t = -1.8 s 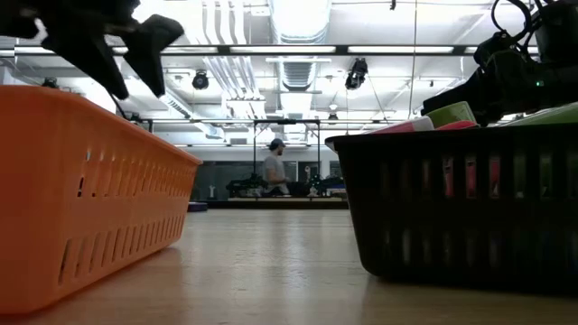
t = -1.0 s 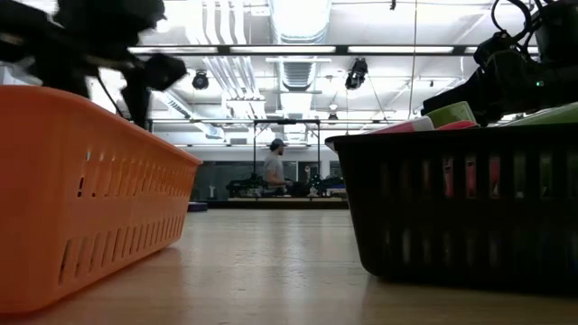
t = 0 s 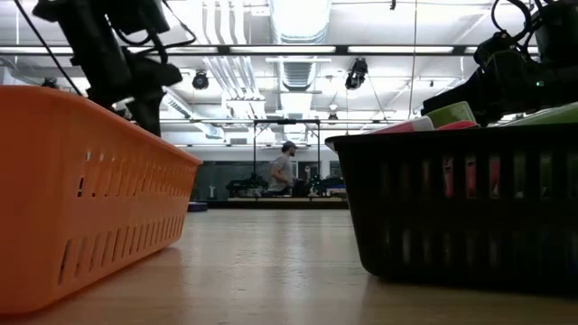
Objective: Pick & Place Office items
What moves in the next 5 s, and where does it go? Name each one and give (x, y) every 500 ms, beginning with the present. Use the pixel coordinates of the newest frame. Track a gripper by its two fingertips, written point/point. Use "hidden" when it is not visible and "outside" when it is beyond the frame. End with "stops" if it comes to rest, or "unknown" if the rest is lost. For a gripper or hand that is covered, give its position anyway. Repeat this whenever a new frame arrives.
robot's left gripper: (135, 151)/(158, 144) (152, 179)/(179, 162) (133, 182)/(164, 171) (122, 190)/(154, 182) (114, 201)/(148, 195) (117, 207)/(150, 202) (120, 207)/(152, 202) (124, 210)/(143, 207) (128, 212)/(138, 210) (154, 187)/(163, 186) (185, 138)/(191, 135)

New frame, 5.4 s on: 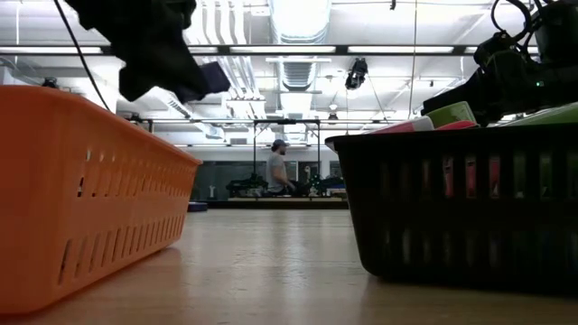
dark purple box: (201, 82) (170, 85) (139, 87) (111, 92) (86, 99) (61, 105) hidden hidden hidden hidden hidden
robot's left gripper: (203, 94)/(205, 88) (184, 109)/(185, 101) (141, 105)/(135, 94) (101, 119)/(94, 107) (53, 182)/(41, 173) (65, 175)/(46, 159) (73, 178)/(39, 147) (153, 85)/(153, 55) (189, 108)/(207, 99) (173, 150)/(194, 150) (183, 174)/(201, 176)

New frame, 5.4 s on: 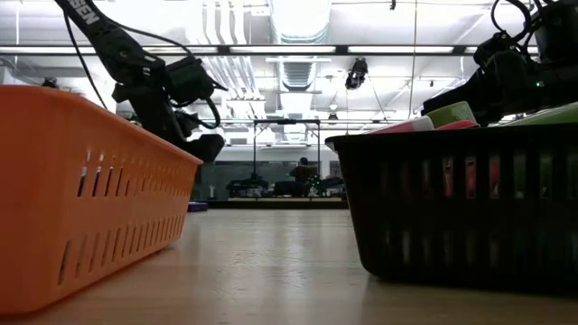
flat blue box: (194, 207) (194, 207) (194, 207) (196, 207) (199, 202) (205, 190) (216, 160) (221, 124) (207, 103) (141, 58) (106, 82)
robot's left gripper: (181, 179)/(198, 180) (185, 195)/(202, 197) (184, 204)/(201, 207) (187, 206)/(201, 208) (187, 206)/(201, 208) (195, 197)/(208, 198) (209, 163)/(221, 162) (216, 122)/(226, 117) (201, 109)/(207, 96) (145, 67)/(129, 29) (107, 104)/(79, 60)

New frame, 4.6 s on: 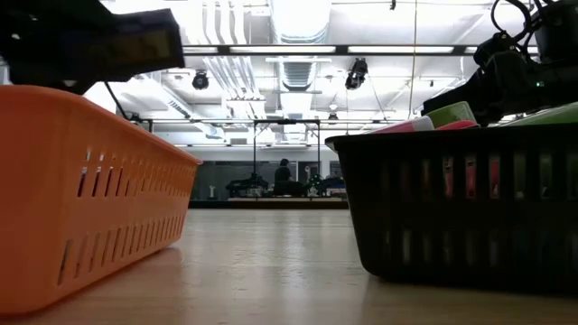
flat blue box: (126, 47) (101, 90) hidden hidden hidden hidden (23, 173) stops
orange plastic basket: (83, 194) (83, 194) (79, 184) (71, 166) (65, 150) (69, 168) (74, 195) stops
robot's left gripper: (131, 67)/(110, 25) (93, 116)/(60, 72) (59, 160)/(17, 128) (58, 165)/(16, 134) (67, 174)/(6, 134) (71, 157)/(4, 101) (133, 19)/outside outside outside outside (288, 6)/(288, 6)

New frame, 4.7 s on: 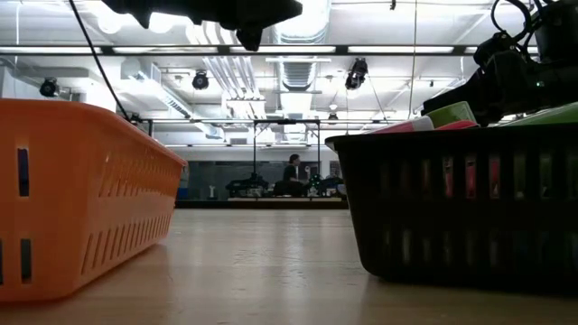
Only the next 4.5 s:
robot's left gripper: (298, 4)/(298, 4) outside (173, 3)/(173, 3) (144, 35)/(144, 35) (129, 43)/(129, 43) (130, 49)/(129, 49) stops

